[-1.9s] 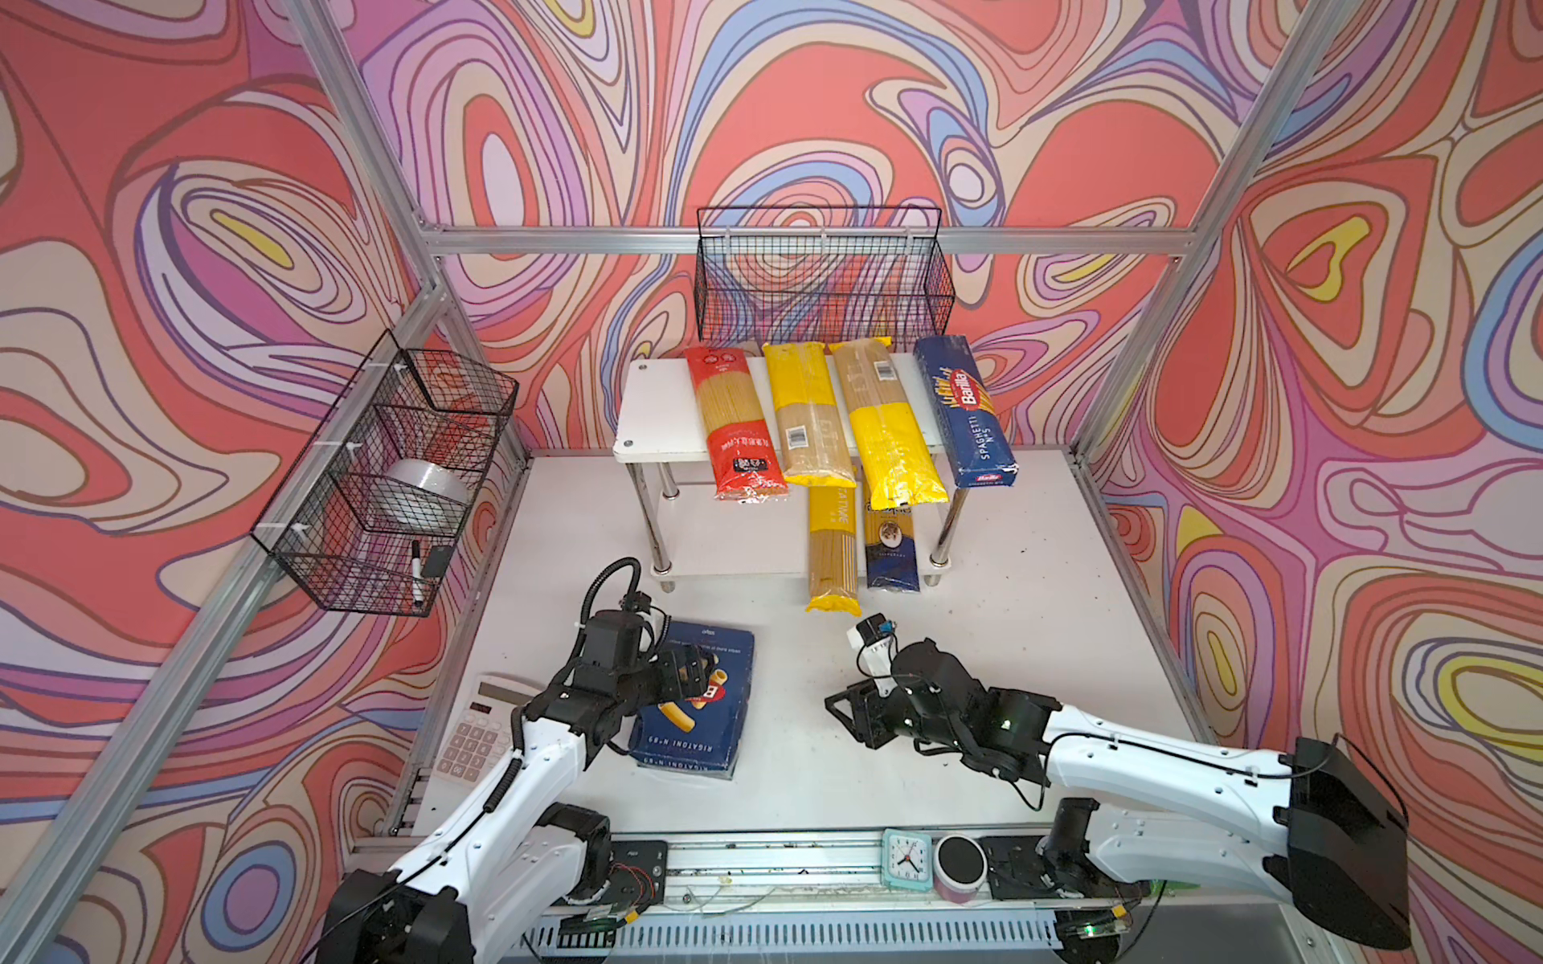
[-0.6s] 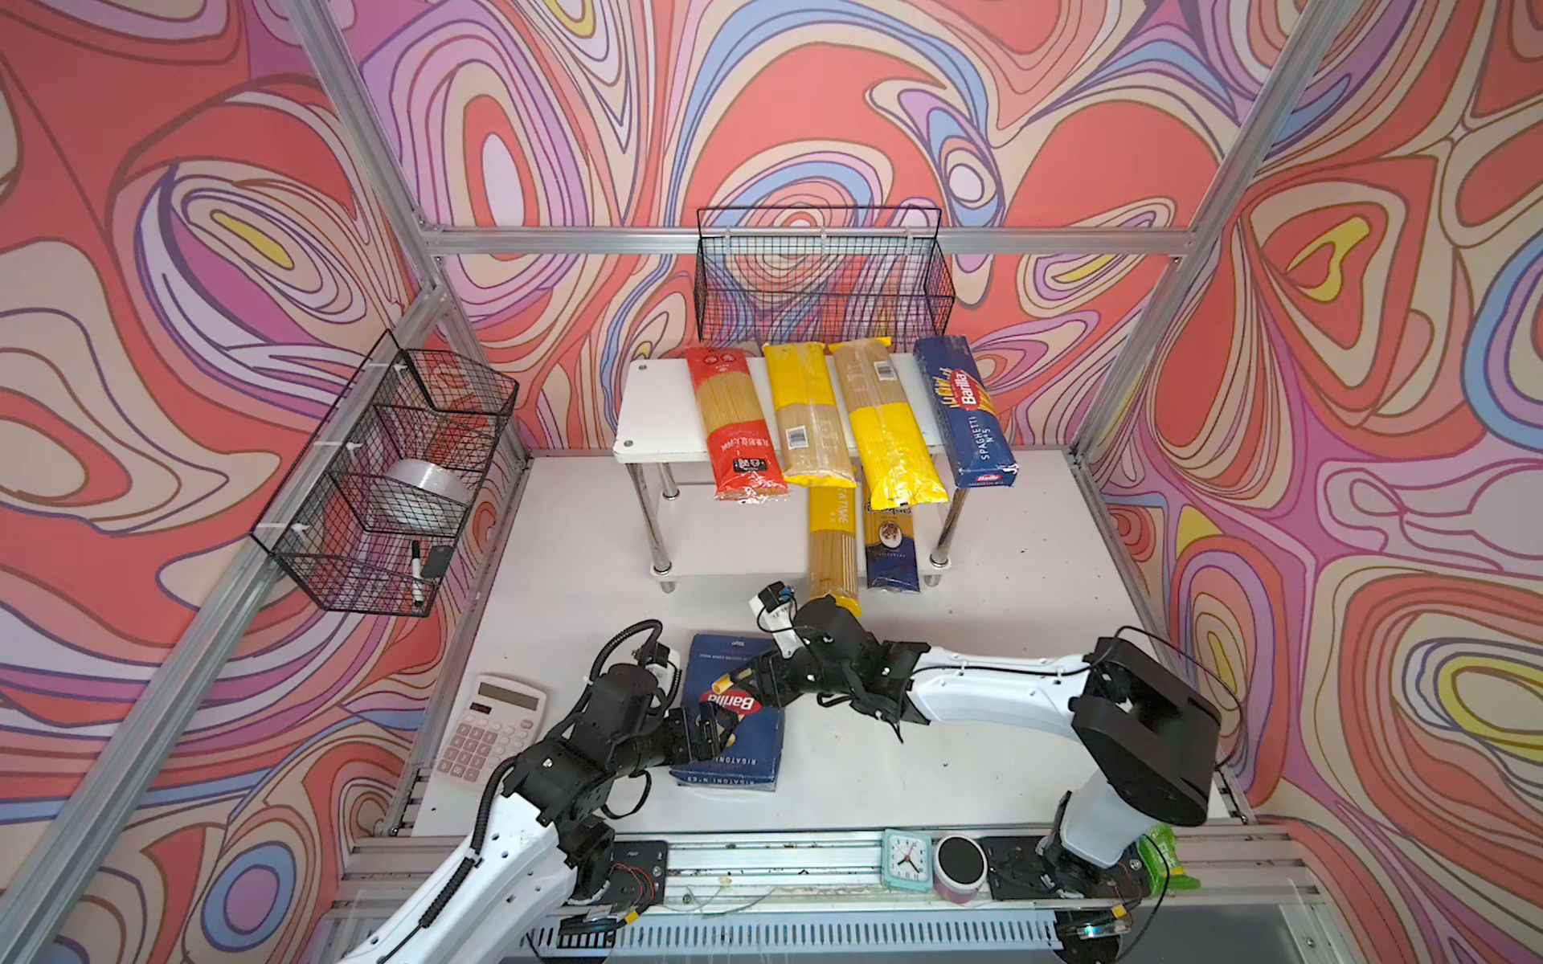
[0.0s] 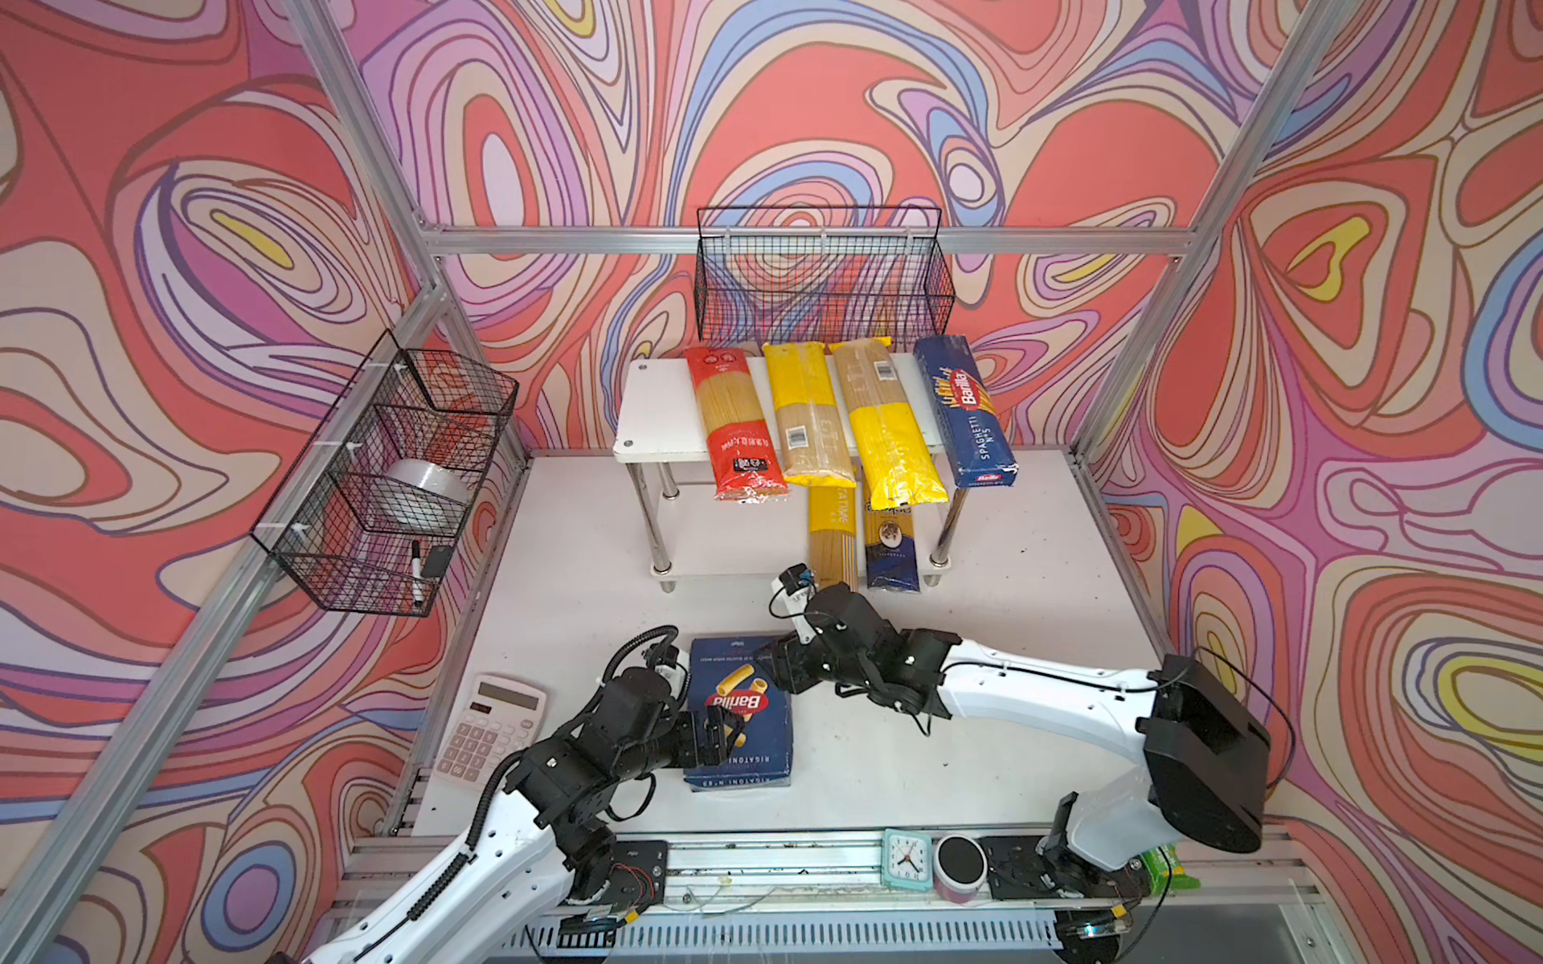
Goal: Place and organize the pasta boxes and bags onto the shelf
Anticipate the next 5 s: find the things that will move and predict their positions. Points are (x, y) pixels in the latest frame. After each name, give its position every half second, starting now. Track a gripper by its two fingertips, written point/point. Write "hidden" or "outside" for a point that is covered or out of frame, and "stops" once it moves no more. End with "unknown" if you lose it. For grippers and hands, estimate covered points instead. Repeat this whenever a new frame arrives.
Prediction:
wide blue Barilla pasta box: (740, 711) (745, 709) (742, 693) (741, 684) (747, 684) (747, 684) (747, 684) (743, 683) (738, 681) (730, 680) (728, 665)
robot's left gripper: (686, 725)/(740, 722) (698, 739)/(753, 744) (732, 748)/(788, 771) (690, 714)/(753, 725) (619, 681)/(683, 668) (661, 665)/(715, 657) (669, 663)/(721, 660) stops
robot's right gripper: (755, 657)/(781, 644) (771, 687)/(797, 676) (725, 650)/(751, 638) (788, 653)/(815, 642) (829, 716)/(854, 712) (818, 716)/(844, 712) (802, 727)/(827, 722) (779, 721)/(804, 715) (766, 712)/(793, 705) (759, 703)/(787, 695) (753, 677)/(782, 669)

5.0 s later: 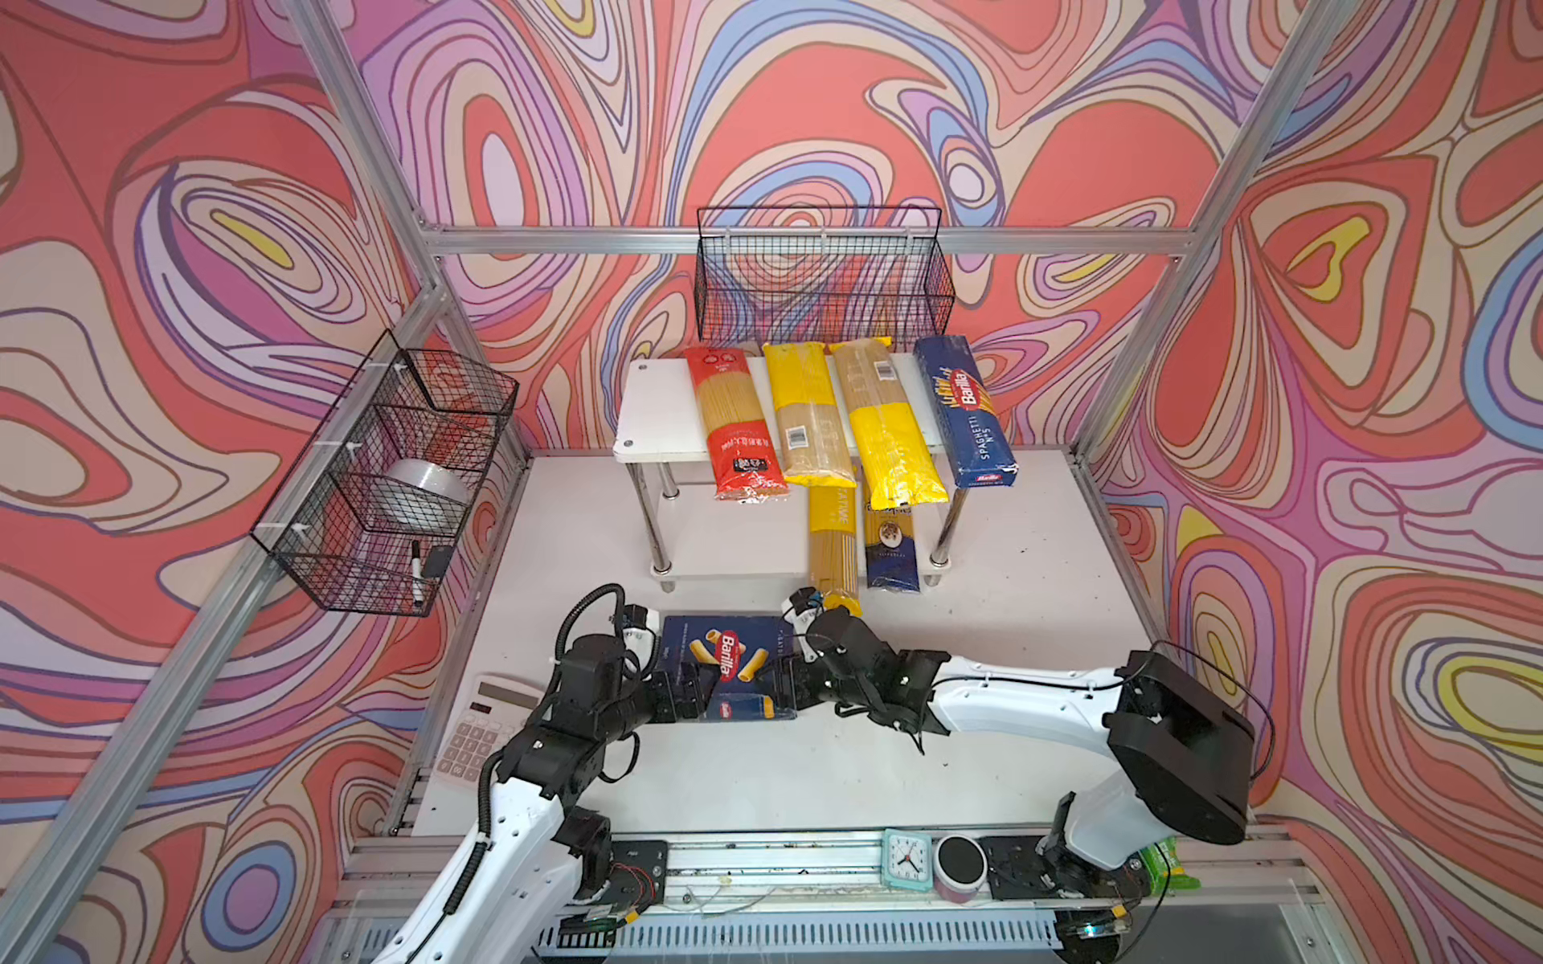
wide blue Barilla pasta box: (728, 665) (726, 636) (728, 609) (740, 583) (747, 562) (745, 549) stops
robot's left gripper: (668, 674)/(720, 670) (670, 641)/(723, 641) (670, 629)/(724, 629) (680, 601)/(735, 600) (691, 581)/(744, 581) (692, 561)/(747, 563) (679, 540)/(737, 542) (678, 533)/(736, 540) (657, 545)/(719, 553) (621, 603)/(685, 599) (612, 636)/(671, 622)
robot's right gripper: (753, 677)/(782, 669) (754, 658)/(784, 648) (749, 615)/(782, 603) (754, 578)/(787, 569) (763, 555)/(795, 549) (763, 551)/(793, 547) (753, 538)/(785, 534) (764, 529)/(797, 525) (771, 547)/(803, 539) (751, 608)/(779, 594) (713, 609)/(738, 595)

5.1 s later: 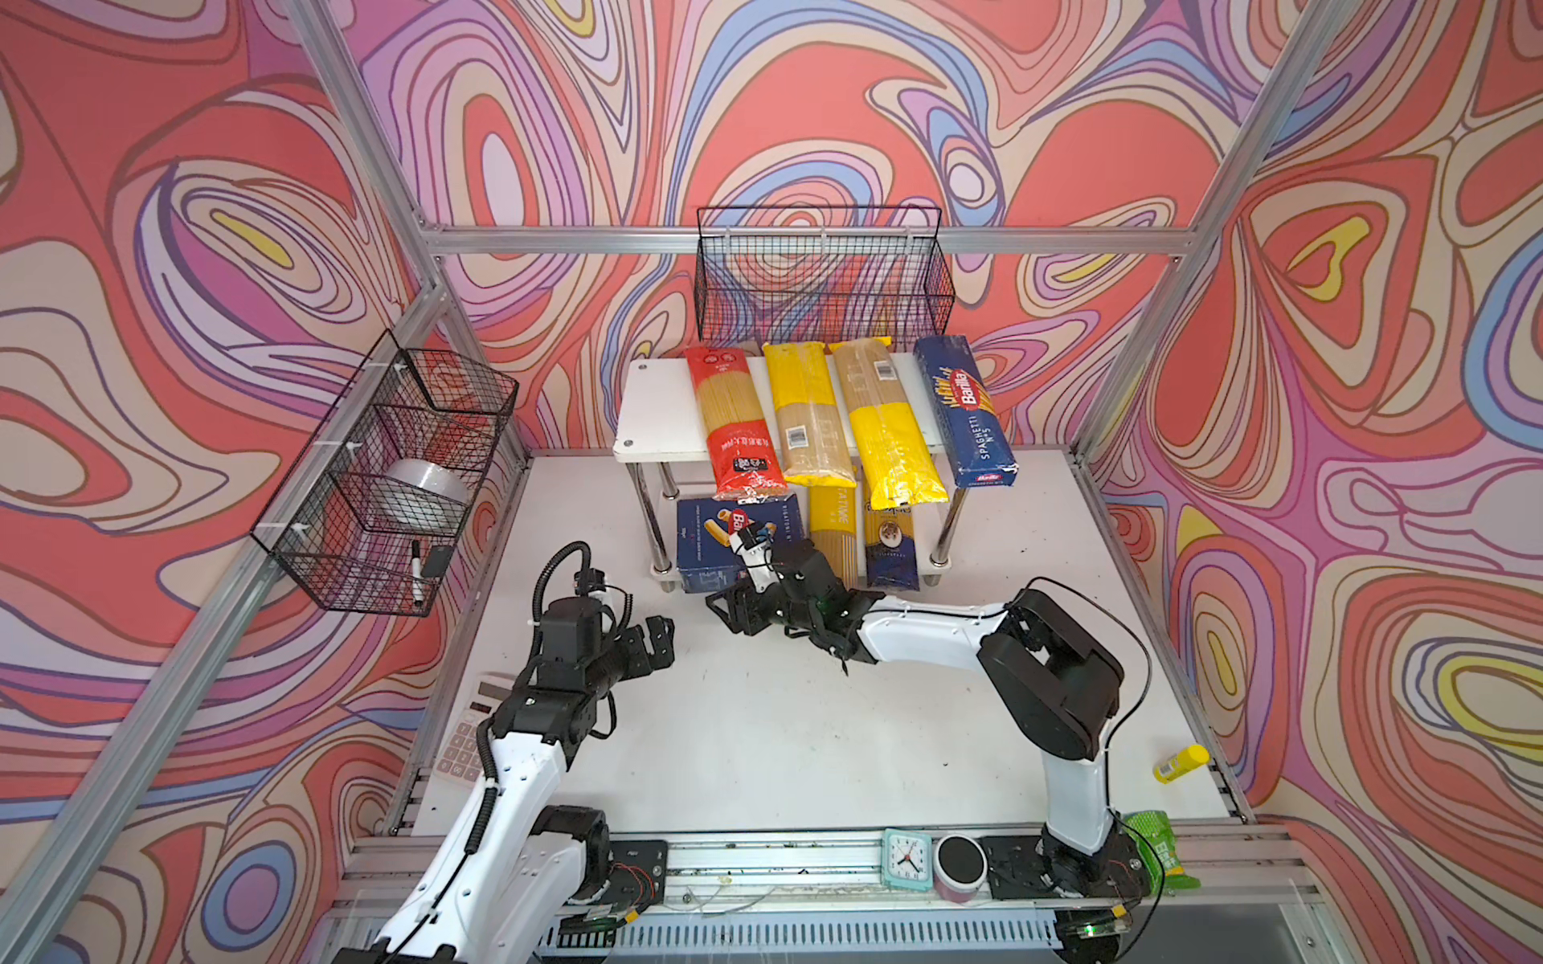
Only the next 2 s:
robot's left gripper: (612, 637)/(670, 624) (612, 633)/(671, 621) (611, 613)/(671, 607) (596, 596)/(656, 594) (591, 602)/(649, 599)
robot's right gripper: (707, 600)/(733, 586) (695, 590)/(723, 574) (734, 590)/(764, 575) (880, 585)/(937, 576) (976, 583)/(1035, 589)

